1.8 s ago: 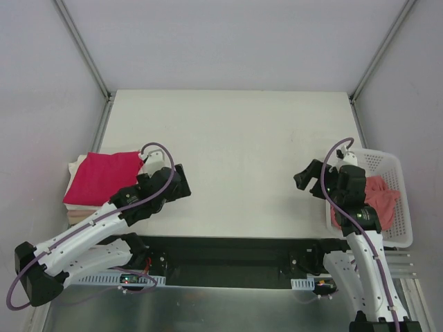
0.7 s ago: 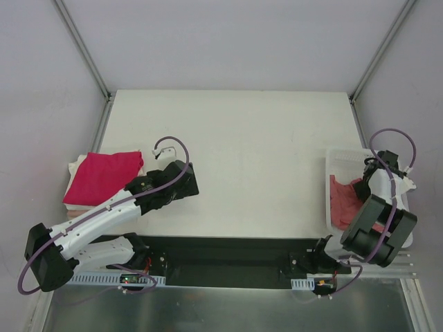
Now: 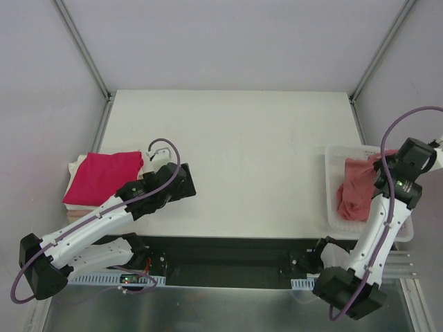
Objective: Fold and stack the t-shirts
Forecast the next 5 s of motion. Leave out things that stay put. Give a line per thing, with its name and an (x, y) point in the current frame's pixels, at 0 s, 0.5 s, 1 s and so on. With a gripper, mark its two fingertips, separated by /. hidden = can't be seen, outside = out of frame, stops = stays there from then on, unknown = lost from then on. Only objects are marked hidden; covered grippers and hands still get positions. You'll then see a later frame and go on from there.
salmon-red t-shirt: (364, 184) (283, 135) (235, 123) (241, 158) (244, 167) (244, 167) (244, 167) (243, 167) (241, 168) (235, 167) (222, 190)
robot's left gripper: (167, 191)/(192, 185) (163, 197)/(188, 191) (160, 196)/(184, 190) (157, 199)/(180, 190) (174, 186)/(190, 179) (188, 176)/(200, 172) (195, 172)/(196, 172) (191, 170)/(191, 170) (189, 168)/(189, 168) (175, 154)/(176, 153) (76, 165)/(76, 165)
robot's right gripper: (384, 165)/(385, 165) (294, 93)/(295, 93) (235, 78)/(235, 78) (277, 150)/(298, 155) (274, 165)/(299, 164) (274, 171)/(298, 170) (271, 169)/(295, 167) (262, 158)/(281, 158) (278, 161)/(278, 161) (306, 132)/(306, 132) (421, 150)/(421, 150)

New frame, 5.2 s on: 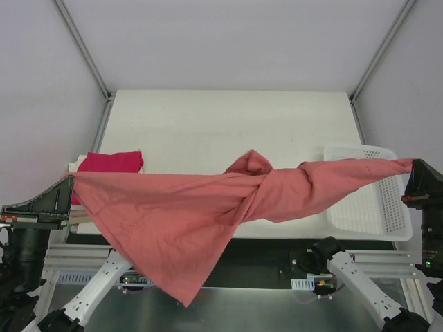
salmon-red t-shirt: (215, 210) (226, 190) (231, 179) (232, 178) (233, 178) (234, 176) (238, 170) (243, 162) (217, 172) (230, 175) (232, 176)
robot's left gripper: (69, 174)/(69, 174) (113, 146)/(114, 146) (161, 127)/(164, 125) (163, 143)/(186, 135) (171, 220)/(194, 216) (188, 214)/(190, 214) (188, 184)/(189, 184) (178, 132)/(179, 132) (137, 86)/(138, 86) (167, 92)/(168, 91) (173, 135)/(195, 130)
robot's right gripper: (421, 158)/(421, 158) (369, 141)/(369, 141) (322, 137)/(322, 137) (302, 132)/(327, 135) (268, 188)/(292, 185) (244, 215)/(265, 207) (237, 227)/(253, 221) (272, 206)/(272, 206) (366, 158)/(366, 158) (332, 149)/(332, 149) (310, 158)/(310, 158)

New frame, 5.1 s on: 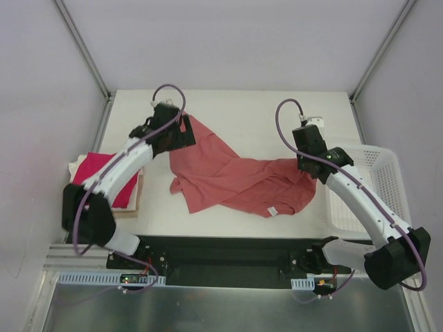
salmon-red t-shirt: (232, 176) (232, 176) (232, 176) (239, 177) (249, 182) (209, 199) (261, 202) (235, 189) (235, 187) (234, 190) (234, 199)
robot's left gripper: (171, 147)/(194, 142) (176, 210)/(188, 206) (192, 210)/(198, 207) (199, 206)/(199, 206) (150, 123)/(150, 123) (62, 140)/(62, 141) (122, 87)/(123, 87) (173, 122)/(173, 122) (177, 125)/(177, 125) (168, 129)/(168, 129) (159, 142)/(160, 142)
robot's right gripper: (309, 162)/(309, 162) (307, 165)/(307, 165) (308, 166)/(308, 166) (312, 165)/(312, 165) (363, 119)/(363, 119) outside (378, 62)/(378, 62) (295, 105)/(295, 105) (292, 115)/(292, 115) (298, 140)/(299, 140) (305, 160)/(306, 160)

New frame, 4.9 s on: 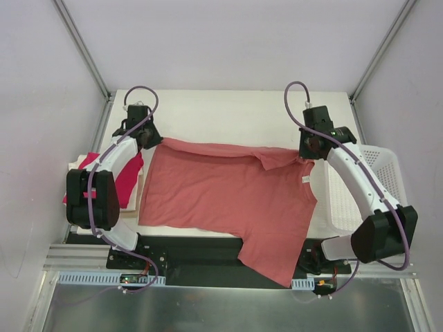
robot's left gripper: (160, 141)/(160, 141) (155, 152)/(157, 151) (150, 153)/(171, 143) (160, 189)/(180, 179) (157, 194)/(176, 183) (155, 195)/(175, 184) (154, 196)/(174, 185) (154, 191)/(175, 180) (165, 167)/(186, 157) (173, 161)/(193, 152) (165, 162)/(184, 152)
robot's right gripper: (305, 156)/(306, 156) (298, 186)/(303, 186) (279, 190)/(302, 186) (254, 193)/(265, 189) (258, 187)/(260, 187) (256, 190)/(257, 190) (243, 191)/(244, 191) (240, 186)/(262, 181) (283, 171)/(305, 175) (296, 166)/(311, 170) (305, 160)/(305, 160)

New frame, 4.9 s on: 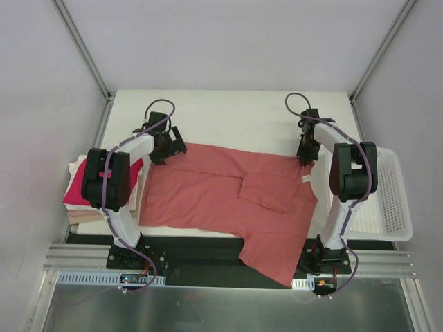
salmon-red t-shirt: (234, 199) (239, 188) (240, 175) stops
robot's left gripper: (166, 162)/(185, 152) (164, 159)/(183, 149) (169, 145)/(187, 134) (168, 131)/(189, 121) (154, 208)/(174, 196) (150, 211)/(160, 202) (151, 210)/(159, 202) (152, 203)/(158, 196) (155, 201)/(155, 201) (150, 202)/(150, 202) (150, 204)/(150, 203)
robot's right gripper: (305, 165)/(305, 165) (307, 144)/(307, 144) (301, 129)/(307, 129) (290, 111)/(313, 113) (288, 171)/(312, 174) (287, 188)/(310, 192) (285, 196)/(309, 199) (286, 199)/(309, 202) (284, 207)/(308, 209) (278, 234)/(303, 232) (276, 238)/(296, 237)

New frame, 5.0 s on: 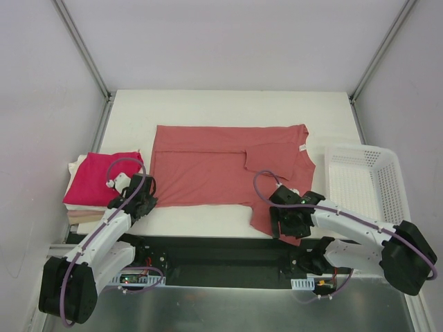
salmon-red t-shirt: (238, 174) (238, 174) (237, 170) (233, 159) (232, 154) (232, 154) (232, 154) (232, 153) (231, 152) (228, 150) (228, 150)
robot's left gripper: (150, 204)/(150, 203) (150, 203)/(150, 203) (151, 197)/(151, 197) (150, 177)/(151, 177) (152, 155)/(153, 155) (147, 155)/(164, 139) (154, 166)/(171, 152) (153, 171)/(171, 157) (153, 172)/(171, 158) (153, 172)/(171, 158) (167, 156)/(186, 145)
robot's right gripper: (276, 238)/(296, 237) (282, 237)/(288, 237) (283, 219)/(283, 219) (288, 170)/(288, 170) (288, 141)/(288, 141) (274, 135)/(296, 136) (266, 153)/(287, 158) (253, 152)/(271, 160) (250, 139)/(267, 148) (231, 114)/(248, 120) (249, 142)/(270, 147)

